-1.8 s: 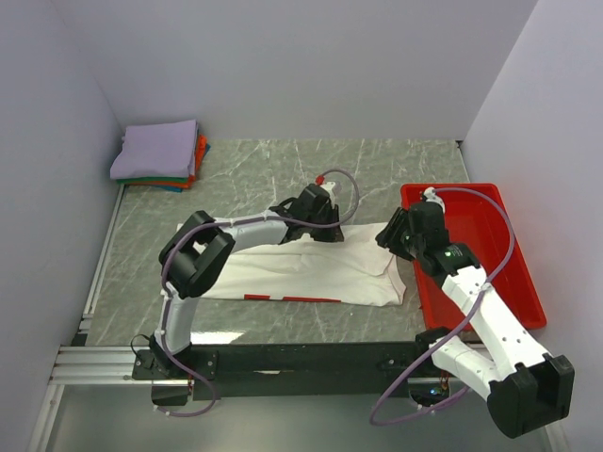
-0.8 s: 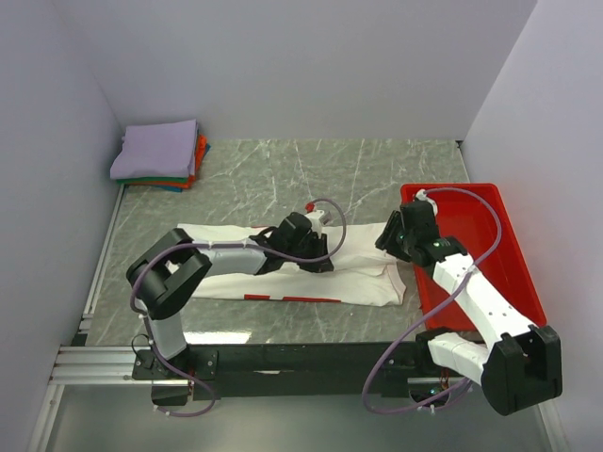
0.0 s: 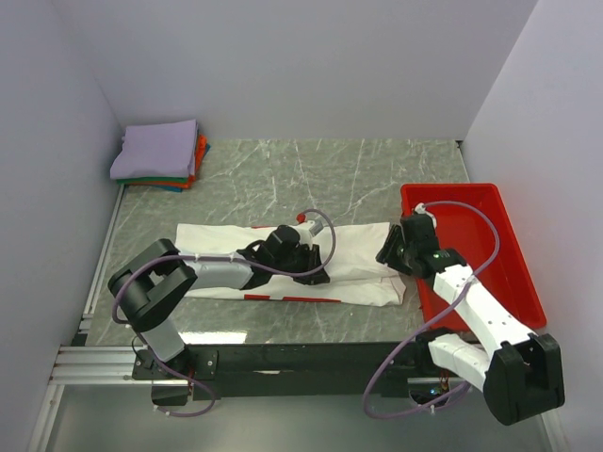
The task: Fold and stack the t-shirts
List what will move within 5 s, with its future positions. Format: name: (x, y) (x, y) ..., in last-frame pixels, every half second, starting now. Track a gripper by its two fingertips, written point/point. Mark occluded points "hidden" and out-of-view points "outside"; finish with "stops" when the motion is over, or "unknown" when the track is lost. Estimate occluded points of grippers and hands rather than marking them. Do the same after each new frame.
robot's left gripper: (327, 279)/(329, 280) (327, 277)/(329, 278) (325, 278)/(327, 278) (323, 277)/(325, 278) (319, 276)/(322, 277) (315, 273)/(319, 274) (311, 272)/(315, 274) (307, 274)/(313, 276) (310, 270)/(320, 274) (320, 273)/(330, 278) (327, 279)/(329, 280)
robot's right gripper: (378, 256)/(391, 262) (378, 268)/(392, 276) (379, 271)/(393, 281) (384, 275)/(384, 275) (380, 281)/(380, 281) (379, 284)/(379, 284) (371, 288)/(371, 288) (370, 290)/(370, 290) (372, 311)/(372, 311) (372, 311)/(372, 311) (377, 297)/(377, 297)

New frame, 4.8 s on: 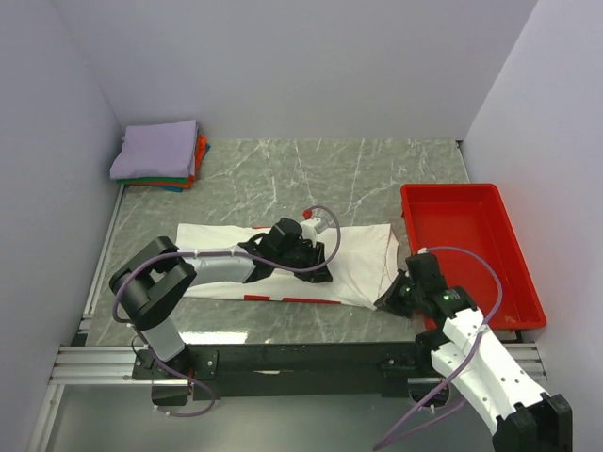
robot's left gripper: (326, 277)/(332, 279) (322, 278)/(322, 278) (320, 262)/(320, 262) (320, 252)/(320, 252) (312, 246)/(320, 247) (313, 232)/(316, 232) (315, 267)/(315, 267) (308, 264)/(310, 265) (276, 265)/(279, 265) (260, 278)/(262, 277) (279, 279)/(281, 278)
robot's right gripper: (376, 305)/(376, 305) (378, 283)/(378, 283) (377, 258)/(377, 258) (379, 249)/(379, 249) (377, 236)/(385, 239) (367, 244)/(378, 250) (361, 267)/(371, 272) (364, 269)/(373, 274) (348, 261)/(359, 265) (338, 252)/(349, 256) (312, 216)/(322, 218)

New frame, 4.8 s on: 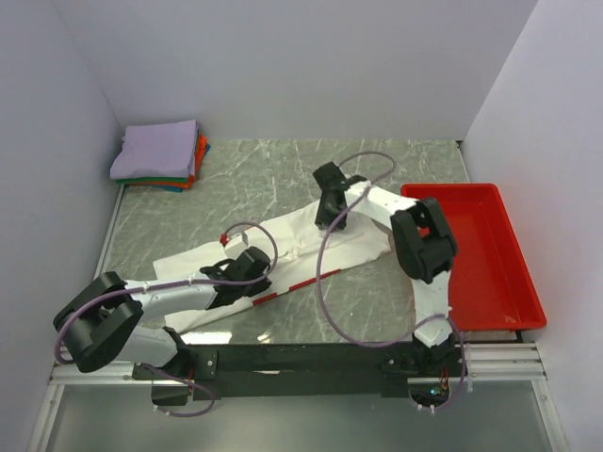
white t-shirt with red print: (273, 261) (281, 268) (299, 277) (299, 277) (299, 277) (306, 258) (311, 246) stops
robot's left gripper: (266, 282)/(268, 281) (312, 274)/(313, 273) (328, 273)/(332, 272) (300, 286)/(304, 285) (297, 305)/(299, 305) (320, 281)/(322, 281) (335, 256)/(341, 254) (298, 266)/(302, 265) (259, 296)/(265, 295) (253, 313)/(264, 310) (259, 316)/(259, 316)
robot's right gripper: (321, 228)/(331, 230) (304, 206)/(313, 206) (305, 202)/(318, 202) (321, 201)/(335, 203) (325, 219)/(331, 220) (325, 194)/(331, 195) (329, 179)/(344, 183) (344, 208)/(358, 213) (337, 307)/(348, 309) (336, 328)/(347, 332) (336, 341)/(336, 341)

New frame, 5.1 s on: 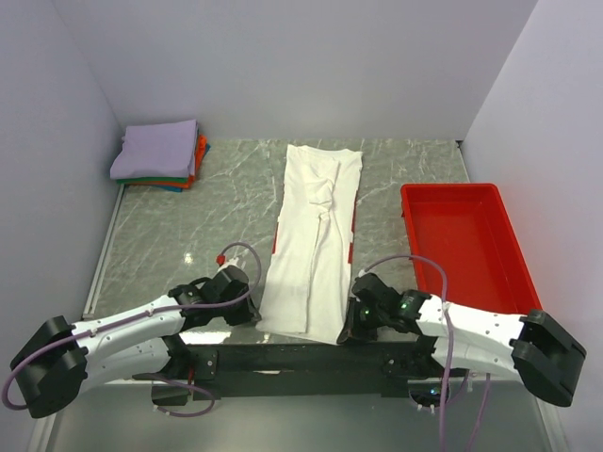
robot's left gripper: (259, 317)/(259, 317) (265, 325)/(265, 325) (260, 327)/(271, 325) (288, 267)/(292, 265) (286, 278)/(288, 277) (286, 278)/(291, 276) (311, 295)/(316, 295) (317, 316)/(320, 317) (319, 325)/(320, 325) (317, 324)/(319, 324) (311, 324)/(314, 325)
robot's right gripper: (338, 342)/(338, 342) (356, 345)/(356, 345) (352, 342)/(363, 342) (331, 313)/(341, 313) (333, 326)/(342, 327) (336, 286)/(344, 287) (327, 241)/(333, 243) (327, 238)/(327, 238) (320, 240)/(320, 240) (314, 234)/(324, 236) (335, 253)/(344, 255)

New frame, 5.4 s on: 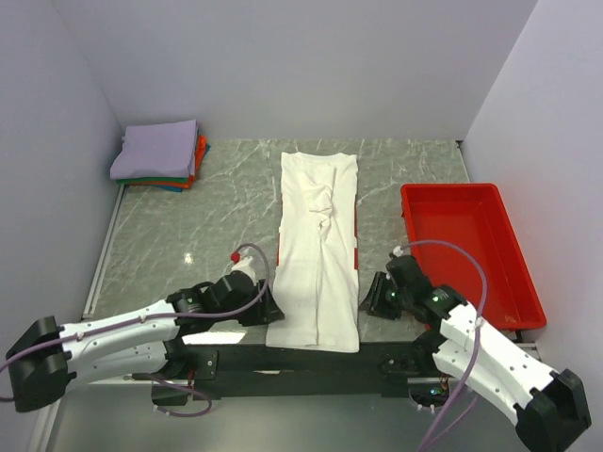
white t-shirt with red print: (317, 255) (317, 255) (317, 255) (317, 255) (317, 255) (317, 255) (317, 247) (318, 226) (318, 219) (318, 215) (319, 213)
robot's left gripper: (270, 317)/(284, 316) (258, 334)/(271, 331) (264, 339)/(275, 337) (270, 343)/(272, 342) (271, 343)/(271, 343) (272, 345)/(272, 345) (279, 319)/(279, 319) (287, 258)/(287, 258) (291, 224)/(291, 224) (287, 210)/(287, 210) (288, 207)/(288, 207)
robot's right gripper: (359, 308)/(366, 311) (357, 332)/(364, 335) (357, 339)/(364, 343) (352, 341)/(358, 343) (354, 341)/(361, 345) (355, 350)/(357, 351) (352, 314)/(352, 314) (352, 267)/(352, 267) (345, 233)/(345, 233) (350, 222)/(350, 222) (354, 219)/(354, 219)

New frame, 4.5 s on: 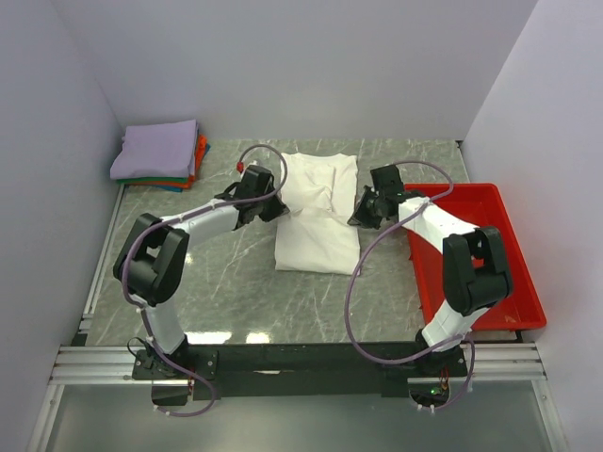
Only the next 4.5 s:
robot's left gripper: (287, 210)/(287, 210) (288, 207)/(288, 207) (287, 205)/(287, 205) (275, 203)/(287, 195) (308, 220)/(308, 220) (299, 247)/(299, 247) (292, 268)/(292, 268) (292, 236)/(292, 236) (289, 209)/(289, 209) (286, 207)/(286, 207)
robot's right gripper: (350, 222)/(350, 222) (354, 219)/(354, 219) (356, 213)/(356, 213) (352, 196)/(363, 204) (337, 218)/(350, 224) (337, 239)/(349, 244) (331, 255)/(344, 259) (343, 243)/(355, 248) (343, 210)/(354, 215) (347, 209)/(358, 214)

